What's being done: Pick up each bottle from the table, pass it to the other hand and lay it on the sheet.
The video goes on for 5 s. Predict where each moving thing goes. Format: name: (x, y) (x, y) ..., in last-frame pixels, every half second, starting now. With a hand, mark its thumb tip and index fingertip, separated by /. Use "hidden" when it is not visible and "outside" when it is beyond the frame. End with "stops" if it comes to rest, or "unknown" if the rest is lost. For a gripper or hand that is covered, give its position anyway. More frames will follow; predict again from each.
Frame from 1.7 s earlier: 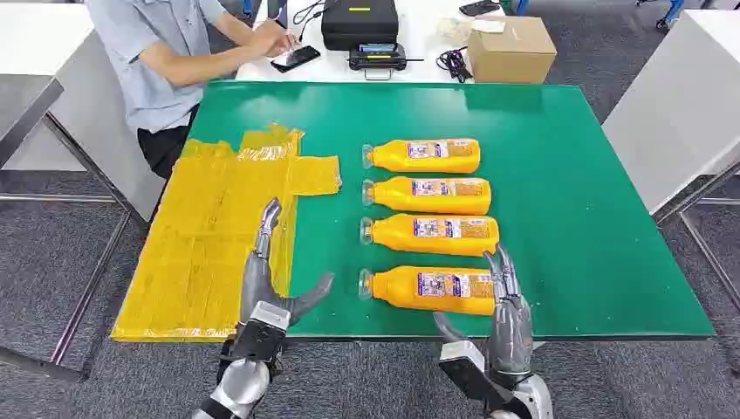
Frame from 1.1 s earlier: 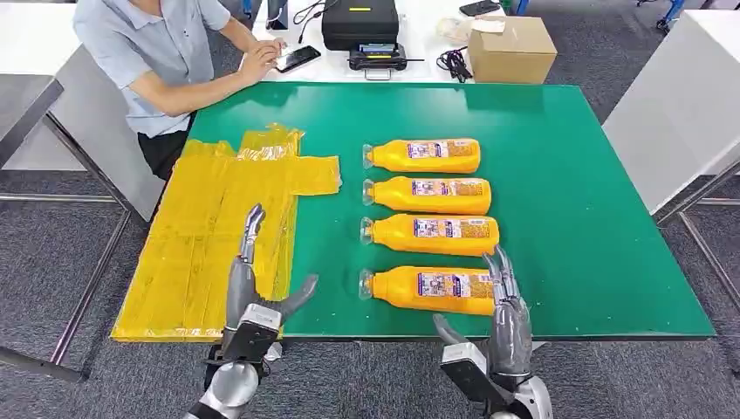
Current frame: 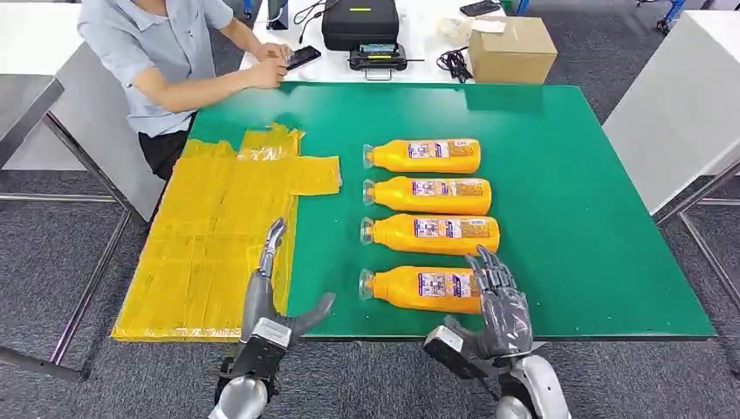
left robot hand: (332, 295)/(282, 220) (341, 299)/(293, 222) (349, 302)/(302, 225) (349, 302)/(303, 225) (350, 303)/(304, 225) (353, 304)/(308, 225) (356, 306)/(312, 226) (357, 307)/(314, 227) (360, 310)/(319, 228) (366, 312)/(325, 228) (369, 312)/(328, 228)
right robot hand: (447, 318)/(467, 256) (446, 320)/(460, 256) (444, 320)/(454, 256) (444, 318)/(449, 254) (446, 319)/(447, 256) (452, 324)/(447, 261) (457, 328)/(448, 266) (458, 331)/(448, 269) (458, 328)/(449, 266) (461, 322)/(453, 261) (466, 318)/(461, 263)
human hand on the left: (280, 63)/(288, 67) (282, 70)/(290, 75) (285, 77)/(292, 81) stops

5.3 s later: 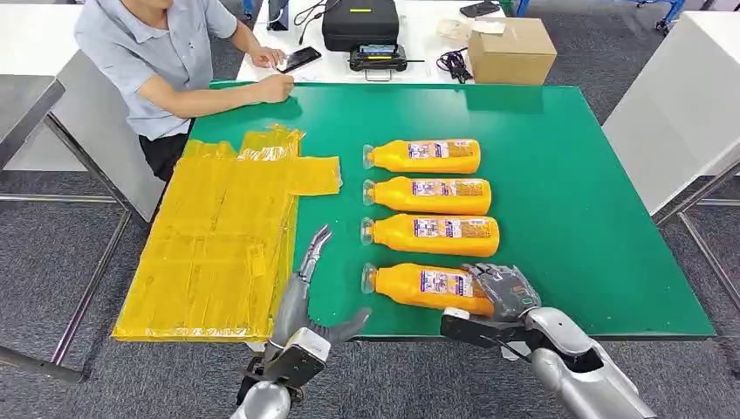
orange detergent bottle: (436, 288) (420, 272) (404, 256) (381, 258) (355, 268) (330, 278) (325, 276) (321, 275) (314, 272) (293, 262) (261, 246)
left robot hand: (369, 310)/(328, 226) (355, 299)/(319, 231) (342, 287)/(309, 236) (343, 297)/(317, 243) (346, 301)/(328, 243) (347, 291)/(332, 233) (351, 286)/(327, 226) (348, 282)/(324, 230) (339, 276)/(317, 238) (316, 270)/(300, 230) (278, 267)/(279, 218)
right robot hand: (468, 317)/(464, 267) (445, 310)/(453, 258) (422, 302)/(442, 249) (400, 306)/(418, 251) (380, 316)/(391, 258) (363, 326)/(369, 266) (358, 324)/(367, 265) (356, 326)/(364, 261) (354, 334)/(358, 255) (358, 336)/(367, 258) (362, 334)/(372, 257)

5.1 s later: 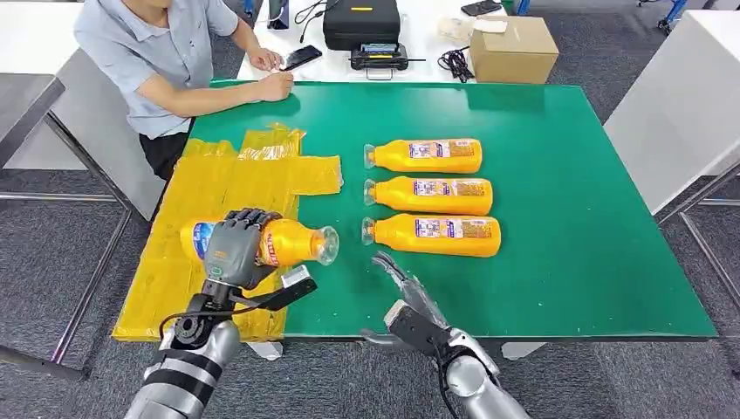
orange detergent bottle: (254, 243) (225, 247) (228, 250) (227, 251) (234, 248) (237, 249) (245, 249) (253, 249) stops
orange detergent bottle: (432, 234) (432, 234) (432, 234) (432, 234) (432, 234) (432, 234) (432, 234) (432, 234) (432, 234) (436, 241) (441, 252)
left robot hand: (271, 266)/(275, 215) (244, 270)/(251, 223) (245, 274)/(251, 227) (244, 275)/(251, 227) (250, 271)/(261, 219) (254, 271)/(266, 219) (290, 272)/(298, 214) (330, 273)/(329, 205) (353, 273)/(329, 191) (353, 272)/(314, 197) (367, 290)/(334, 220)
right robot hand: (363, 333)/(373, 257) (360, 331)/(371, 255) (357, 332)/(369, 257) (357, 332)/(370, 259) (358, 330)/(372, 256) (360, 330)/(372, 256) (362, 330)/(374, 256) (366, 328)/(380, 254) (373, 318)/(399, 246) (400, 300)/(429, 235) (430, 286)/(449, 219)
human hand on the left: (287, 75)/(294, 80) (287, 75)/(294, 80) (287, 75)/(294, 81) (287, 76)/(294, 82) (287, 78)/(294, 84) (288, 79)/(295, 85) (287, 77)/(294, 82) (288, 84)/(295, 89) (295, 128)/(303, 137) (345, 211)/(356, 228) (357, 237)/(370, 245)
human hand on the right: (267, 66)/(279, 65) (267, 66)/(279, 65) (267, 67)/(279, 66) (268, 68)/(280, 67) (267, 72)/(279, 73) (267, 74)/(279, 75) (266, 72)/(277, 73) (247, 79)/(256, 81) (159, 126)/(152, 132) (152, 131)/(142, 147) (156, 135)/(145, 152)

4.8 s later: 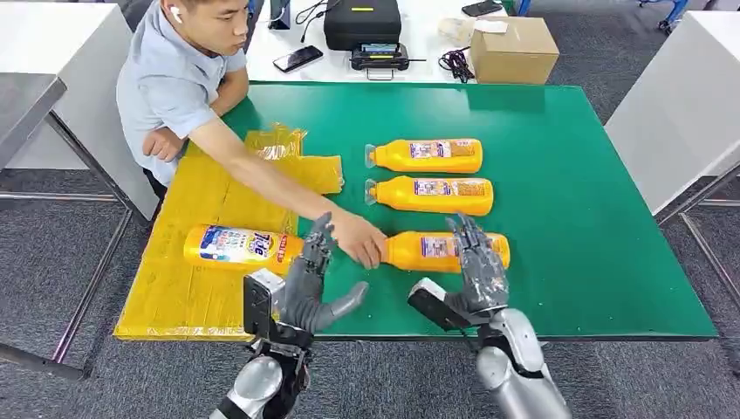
orange detergent bottle: (253, 249) (253, 249) (253, 178) (253, 135) stops
orange detergent bottle: (441, 251) (443, 252) (442, 249) (443, 245) (443, 245) (447, 249) (449, 244) (420, 241) (372, 240) (354, 238) (336, 237)
left robot hand: (367, 285)/(330, 215) (369, 299)/(341, 228) (372, 307)/(348, 237) (376, 314)/(356, 244) (377, 315)/(357, 244) (382, 314)/(363, 242) (384, 306)/(363, 235) (364, 271)/(319, 213) (354, 262)/(310, 219) (361, 266)/(315, 224) (368, 271)/(320, 229)
right robot hand: (423, 289)/(449, 220) (441, 281)/(449, 219) (448, 273)/(454, 212) (453, 273)/(451, 215) (456, 272)/(447, 216) (468, 272)/(461, 227) (471, 270)/(464, 227) (438, 274)/(442, 228) (390, 280)/(395, 227) (371, 285)/(378, 228) (351, 289)/(360, 229)
human hand on the left: (377, 236)/(383, 257) (326, 237)/(351, 227) (286, 163)/(305, 166) (253, 74)/(264, 83) (264, 56)/(271, 65) (268, 61)/(275, 69) stops
human hand on the right: (156, 134)/(146, 152) (155, 135)/(145, 152) (151, 135)/(140, 148) (146, 132)/(135, 145) (135, 123)/(125, 135) (141, 127)/(131, 141) stops

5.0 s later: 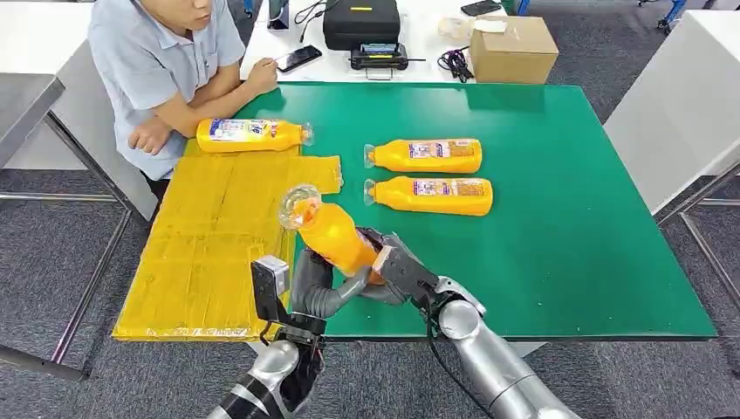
orange detergent bottle: (336, 237) (332, 236) (327, 235) (321, 233) (316, 231) (272, 238) (232, 248) (237, 231) (239, 232) stops
left robot hand: (368, 271)/(320, 229) (359, 262)/(314, 228) (350, 255)/(307, 226) (344, 252)/(299, 219) (338, 249)/(291, 213) (293, 259)/(272, 216) (252, 270)/(260, 216) (265, 269)/(271, 213) (271, 268)/(279, 212) (293, 265)/(304, 206) (329, 279)/(327, 209)
right robot hand: (351, 289)/(360, 229) (347, 289)/(360, 233) (345, 290)/(361, 235) (354, 293)/(368, 230) (362, 296)/(376, 226) (371, 293)/(387, 223) (377, 289)/(395, 222) (376, 292)/(393, 225) (377, 294)/(395, 228) (381, 298)/(401, 232) (404, 294)/(425, 228)
human hand on the left: (269, 60)/(276, 68) (269, 60)/(276, 68) (270, 60)/(276, 68) (270, 60)/(277, 68) (270, 60)/(277, 68) (271, 60)/(277, 68) (271, 60)/(277, 68) (271, 60)/(277, 68) (271, 60)/(279, 69) (275, 62)/(284, 71) (321, 114)/(327, 127)

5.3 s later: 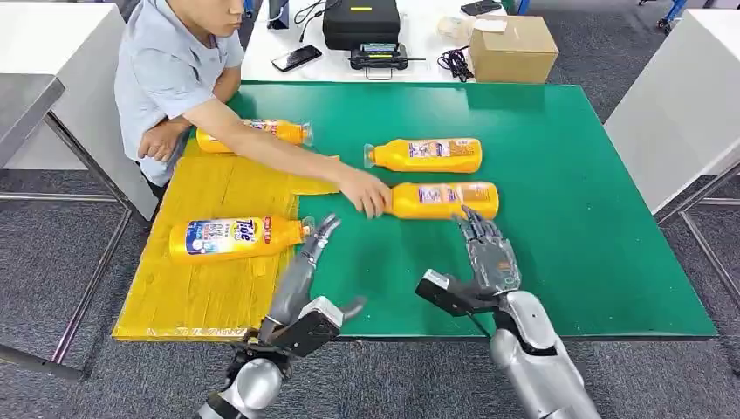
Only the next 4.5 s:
orange detergent bottle: (239, 237) (239, 237) (240, 220) (242, 178) (243, 169) stops
orange detergent bottle: (437, 200) (440, 224) (442, 239) (442, 239) (439, 239) (435, 238) (392, 225) (370, 229) (355, 252) (362, 256)
left robot hand: (363, 301)/(338, 218) (370, 309)/(343, 223) (377, 315)/(351, 227) (386, 318)/(363, 229) (388, 318)/(368, 228) (390, 317)/(371, 226) (358, 277)/(319, 219) (347, 267)/(305, 215) (376, 279)/(327, 235) (377, 276)/(329, 239)
right robot hand: (435, 282)/(454, 216) (446, 269)/(459, 206) (456, 262)/(462, 204) (464, 262)/(465, 212) (468, 264)/(466, 218) (469, 266)/(467, 223) (423, 269)/(434, 220) (392, 280)/(413, 228) (377, 306)/(390, 251) (377, 311)/(393, 255)
human hand on the left: (385, 191)/(387, 209) (347, 209)/(363, 208) (305, 203)/(327, 196) (259, 162)/(275, 170) (258, 112)/(270, 122) (269, 60)/(276, 69) (274, 66)/(282, 71) stops

